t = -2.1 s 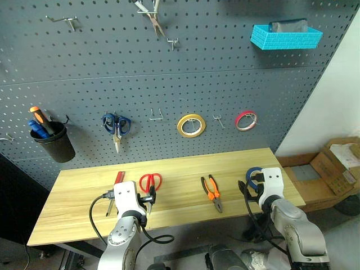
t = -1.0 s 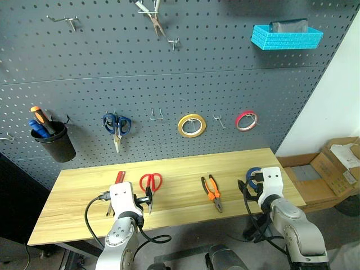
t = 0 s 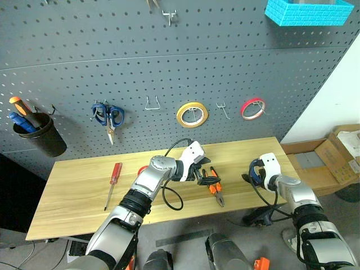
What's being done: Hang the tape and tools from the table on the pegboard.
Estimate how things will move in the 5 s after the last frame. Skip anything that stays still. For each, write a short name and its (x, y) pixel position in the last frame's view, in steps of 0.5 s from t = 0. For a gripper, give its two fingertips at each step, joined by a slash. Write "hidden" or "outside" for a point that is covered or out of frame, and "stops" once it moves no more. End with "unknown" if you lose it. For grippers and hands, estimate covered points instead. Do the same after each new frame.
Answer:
blue tape roll: (262, 171) (265, 171) (263, 160) (257, 146) (222, 119) (218, 128) (219, 125) (223, 124) (229, 121) (237, 120) (243, 121)
orange and black pliers: (214, 187) (218, 187) (216, 188) (214, 189) (208, 192) (212, 194) (213, 192) (215, 189) (216, 187) (209, 169) (189, 126)
red-handled scissors: (148, 182) (151, 179) (151, 183) (150, 187) (145, 193) (149, 192) (151, 189) (151, 185) (152, 181) (154, 178) (156, 177)
red-handled screwdriver: (114, 184) (116, 182) (115, 185) (113, 190) (107, 198) (112, 195) (114, 192) (115, 187) (115, 183) (118, 180) (120, 178)
left gripper: (221, 179)/(211, 160) (228, 172)/(217, 153) (223, 174)/(210, 157) (215, 175)/(200, 160) (199, 155)/(181, 147) (197, 154)/(179, 146) (186, 183)/(169, 170) (174, 207)/(159, 189) (170, 209)/(154, 191) (171, 201)/(153, 186) (172, 176)/(152, 166)
right gripper: (242, 175)/(260, 167) (245, 173)/(259, 166) (246, 166)/(255, 161) (242, 157)/(248, 153) (212, 136)/(220, 129) (209, 146)/(226, 135) (209, 168)/(223, 153) (208, 182)/(219, 166) (206, 182)/(215, 168) (200, 165)/(209, 158) (178, 119)/(192, 114)

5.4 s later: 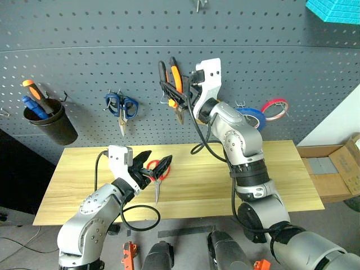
blue tape roll: (247, 121) (250, 121) (252, 123) (249, 122) (240, 120) (236, 119) (249, 120) (247, 120) (250, 121) (253, 121) (254, 123)
orange and black pliers: (173, 91) (168, 58) (171, 63) (169, 82) (164, 89) (160, 93) (176, 90) (175, 90) (178, 90) (181, 89) (182, 91)
red-handled scissors: (158, 177) (162, 175) (164, 174) (162, 174) (158, 176) (155, 177) (163, 173) stops
red-handled screwdriver: (121, 177) (126, 173) (129, 171) (127, 172) (122, 176) (118, 178) (128, 170) (127, 170) (129, 170) (130, 169) (131, 169)
left gripper: (172, 155)/(152, 151) (160, 141)/(139, 138) (156, 137)/(135, 134) (160, 143)/(138, 140) (166, 158)/(140, 156) (164, 174)/(137, 172) (164, 190)/(138, 187) (166, 183)/(143, 180) (157, 183)/(138, 180) (148, 182)/(133, 180) (161, 176)/(149, 174)
right gripper: (160, 82)/(179, 79) (153, 47)/(174, 49) (157, 57)/(177, 57) (167, 97)/(183, 90) (187, 146)/(197, 128) (195, 191)/(199, 165) (179, 191)/(183, 165) (177, 195)/(181, 167) (177, 190)/(181, 164) (177, 186)/(182, 160) (177, 182)/(183, 157)

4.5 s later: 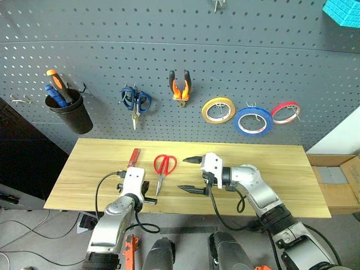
blue tape roll: (253, 121) (254, 123) (252, 122) (252, 122) (253, 122) (252, 122) (253, 122) (255, 124) (251, 129) stops
orange and black pliers: (181, 89) (182, 91) (182, 91) (182, 91) (182, 91) (181, 91) (181, 91) (183, 92) (182, 98) stops
red-handled scissors: (163, 171) (164, 172) (164, 172) (164, 172) (164, 171) (163, 171) (158, 171) (140, 163) (128, 128) (132, 128) (138, 118)
left gripper: (148, 182)/(133, 180) (161, 176)/(149, 174) (166, 180)/(150, 177) (169, 179)/(153, 176) (165, 179)/(155, 177) (161, 179)/(157, 178) (155, 180)/(151, 179) (137, 175)/(133, 174) (126, 142)/(122, 141) (130, 141)/(126, 140) (139, 151)/(116, 147)
right gripper: (177, 186)/(182, 160) (177, 182)/(183, 157) (177, 182)/(183, 156) (177, 181)/(183, 156) (177, 180)/(184, 155) (177, 179)/(184, 155) (179, 179)/(186, 155) (179, 158)/(192, 136) (174, 145)/(188, 124) (177, 143)/(192, 124) (173, 149)/(188, 128)

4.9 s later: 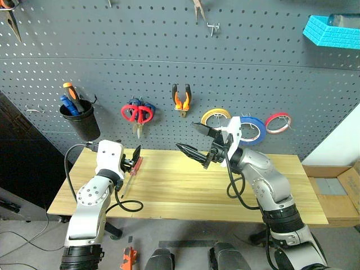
blue tape roll: (249, 130) (249, 128) (253, 121) (254, 118) (255, 117) (254, 117) (260, 123) (258, 126) stops
orange and black pliers: (182, 101) (181, 99) (180, 90) (178, 85) (179, 83) (178, 83) (189, 88) (188, 91) stops
red-handled scissors: (138, 118) (139, 116) (134, 109) (131, 105) (130, 103) (127, 103) (141, 105) (142, 107) (140, 107) stops
red-handled screwdriver: (133, 175) (132, 174) (129, 169) (127, 166) (126, 164) (128, 166) (93, 142) (58, 47) (62, 54) (67, 73) (76, 92)
left gripper: (140, 145)/(118, 141) (133, 173)/(108, 172) (144, 164)/(119, 163) (139, 161)/(120, 159) (134, 159)/(124, 157) (133, 163)/(128, 161) (96, 144)/(90, 142) (61, 48)/(55, 47) (66, 54)/(59, 53) (71, 64)/(57, 64) (81, 63)/(50, 62)
right gripper: (175, 143)/(191, 123) (164, 170)/(175, 147) (145, 171)/(158, 145) (148, 169)/(161, 144) (149, 164)/(164, 142) (149, 162)/(163, 140) (145, 144)/(162, 122) (123, 119)/(143, 97) (119, 115)/(140, 94) (122, 118)/(142, 96) (126, 121)/(147, 100)

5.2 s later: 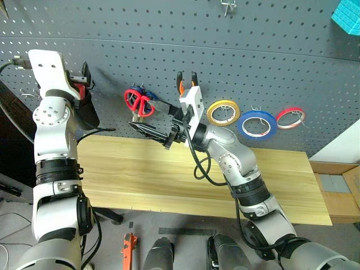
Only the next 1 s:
blue tape roll: (257, 125) (254, 126) (251, 131)
orange and black pliers: (187, 91) (185, 93) (187, 100)
red-handled scissors: (138, 107) (140, 109) (145, 116)
red-handled screwdriver: (79, 100) (84, 102) (94, 109)
left gripper: (85, 62)/(47, 62) (127, 91)/(87, 91) (147, 173)/(119, 172)
right gripper: (128, 123)/(148, 101) (167, 136)/(186, 116) (210, 164)/(228, 157)

